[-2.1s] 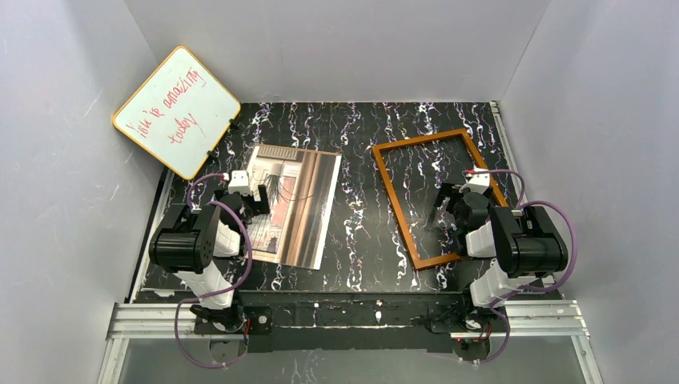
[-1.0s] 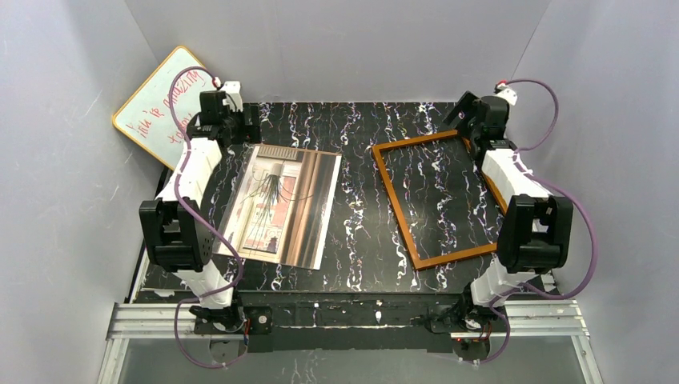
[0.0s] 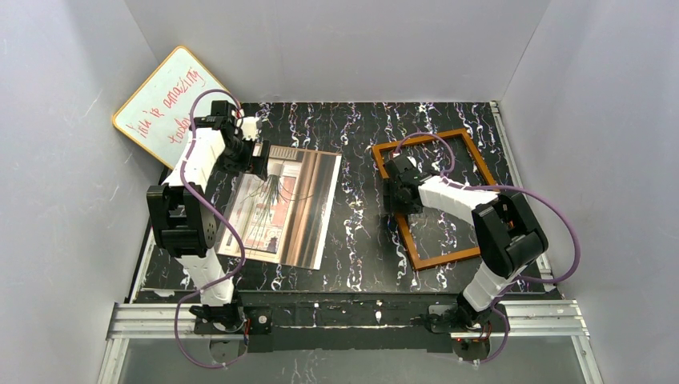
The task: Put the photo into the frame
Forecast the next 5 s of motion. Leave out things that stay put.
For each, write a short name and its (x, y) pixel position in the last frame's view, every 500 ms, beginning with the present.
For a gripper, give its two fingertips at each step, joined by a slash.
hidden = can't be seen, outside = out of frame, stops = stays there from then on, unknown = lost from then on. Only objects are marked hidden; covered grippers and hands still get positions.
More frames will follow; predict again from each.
wooden picture frame: (441, 195) (432, 192) (403, 180) (365, 168) (342, 161) (354, 161) (367, 161) (373, 167) (379, 174) (383, 183) (382, 192)
robot's left gripper: (240, 176)/(266, 178) (250, 180)/(276, 183) (257, 182)/(281, 183) (260, 178)/(285, 178) (264, 156)/(288, 154) (302, 127)/(328, 127) (328, 121)/(354, 124) (317, 137)/(343, 144) (308, 166)/(332, 176) (301, 175)/(324, 190) (299, 177)/(320, 193)
robot's right gripper: (389, 212)/(408, 212) (393, 209)/(397, 209) (354, 180)/(359, 180) (320, 145)/(325, 148) (319, 126)/(321, 131) (345, 124)/(349, 137) (359, 125)/(372, 136) (385, 136)/(398, 140) (414, 163)/(424, 164) (425, 191)/(434, 192) (430, 209)/(439, 210)

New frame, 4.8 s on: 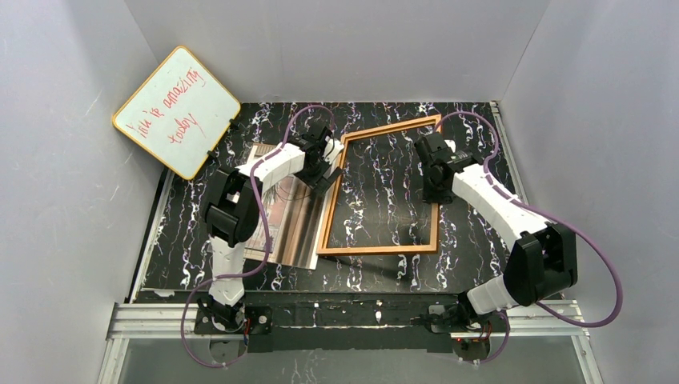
wooden picture frame: (384, 188) (380, 197) (379, 200) (382, 202) (393, 200) (398, 195) stops
robot's left gripper: (298, 177)/(320, 192) (299, 178)/(320, 194) (299, 177)/(319, 194) (300, 178)/(321, 195) (314, 183)/(333, 202) (321, 174)/(340, 193) (319, 189)/(337, 208) (324, 192)/(343, 210) (259, 140)/(284, 149) (200, 172)/(225, 184) (204, 184)/(226, 195)
robot's right gripper: (429, 202)/(439, 202) (429, 218)/(437, 219) (425, 220)/(436, 221) (421, 213)/(442, 216) (431, 197)/(448, 204) (434, 186)/(458, 197) (425, 178)/(449, 187) (413, 155)/(437, 168) (331, 159)/(356, 164) (305, 191)/(331, 194) (315, 192)/(340, 197)

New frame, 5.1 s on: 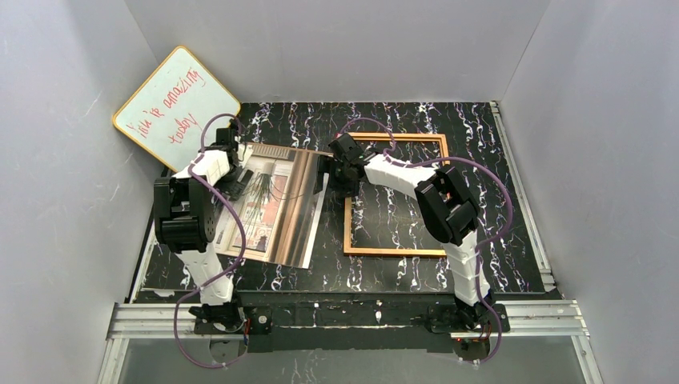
robot's left gripper: (207, 188)/(230, 198) (225, 192)/(247, 201) (195, 172)/(215, 178) (197, 182)/(215, 188) (204, 183)/(222, 188) (208, 184)/(226, 189) (214, 187)/(228, 191) stops
robot's right gripper: (315, 191)/(339, 196) (313, 185)/(336, 192) (312, 184)/(333, 191) (312, 184)/(333, 191) (311, 185)/(331, 193) (308, 187)/(327, 196) (308, 187)/(325, 196) (306, 191)/(324, 197) (304, 186)/(322, 192) (304, 188)/(317, 195) (293, 173)/(300, 180)

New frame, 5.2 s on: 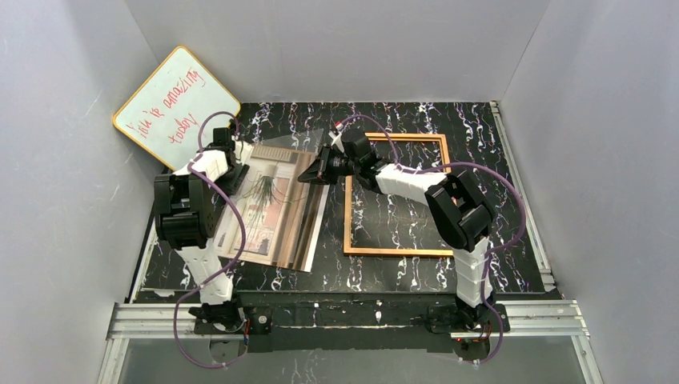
clear plastic sheet: (271, 197) (342, 174) (400, 169) (412, 173) (409, 177) (402, 179) (392, 183) (382, 197) (379, 207) (378, 211) (376, 214)
robot's left gripper: (217, 188)/(230, 193) (230, 162)/(254, 174) (316, 167)/(334, 178) (338, 184)/(351, 190) (339, 190)/(346, 195) (327, 181)/(343, 193) (296, 153)/(317, 160) (286, 176)/(306, 183) (292, 189)/(310, 201) stops
robot's right gripper: (299, 178)/(299, 178) (361, 146)/(361, 146) (435, 145)/(435, 145) (445, 158)/(445, 158) (439, 160)/(439, 160) (430, 165)/(430, 165) (412, 148)/(412, 148) (405, 173)/(405, 173) (404, 187)/(411, 192) (402, 200)/(422, 216) (403, 216)/(423, 233)

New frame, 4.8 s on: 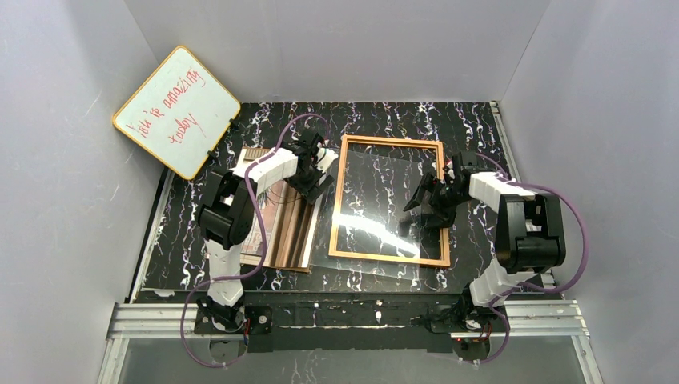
clear plastic sheet: (378, 213) (375, 215) (377, 212) (375, 204) (376, 201) (386, 196) (391, 197) stops
robot's right gripper: (405, 209)/(425, 226) (398, 219)/(413, 236) (401, 215)/(409, 227) (404, 201)/(406, 205) (404, 197)/(404, 197) (415, 195)/(415, 195) (424, 198)/(424, 198) stops

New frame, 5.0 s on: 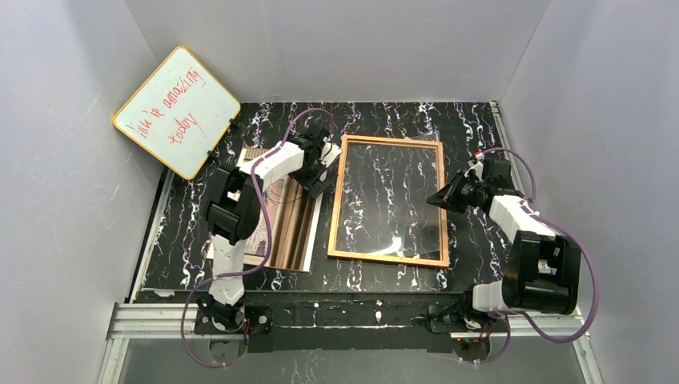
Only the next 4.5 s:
clear plastic sheet: (392, 198) (390, 192) (388, 188) (387, 187) (387, 187) (387, 187) (387, 186) (388, 184) (386, 181) (383, 178)
robot's left gripper: (294, 180)/(313, 196) (299, 181)/(318, 197) (299, 181)/(319, 197) (299, 182)/(319, 197) (300, 182)/(319, 197) (301, 182)/(320, 197) (310, 193)/(328, 209) stops
robot's right gripper: (427, 199)/(427, 199) (423, 187)/(423, 187) (421, 184)/(421, 184) (421, 183)/(421, 183) (422, 181)/(422, 181) (422, 180)/(422, 180) (422, 181)/(422, 181) (421, 179)/(421, 179) (420, 175)/(420, 175) (411, 171)/(411, 171)

